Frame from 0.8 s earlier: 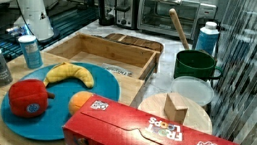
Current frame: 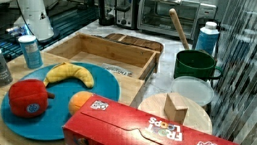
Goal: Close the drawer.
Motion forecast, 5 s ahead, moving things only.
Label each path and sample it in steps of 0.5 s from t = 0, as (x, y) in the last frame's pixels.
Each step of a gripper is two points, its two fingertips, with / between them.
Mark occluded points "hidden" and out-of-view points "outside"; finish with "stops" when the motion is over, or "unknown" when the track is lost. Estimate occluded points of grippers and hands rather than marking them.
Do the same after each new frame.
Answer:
black robot gripper: outside outside outside outside (130, 36)/(132, 37) (126, 38)/(128, 39) (120, 41)/(122, 42) (113, 46)/(116, 47) (104, 56)/(107, 57) (95, 67)/(98, 68) (94, 71)/(97, 71)

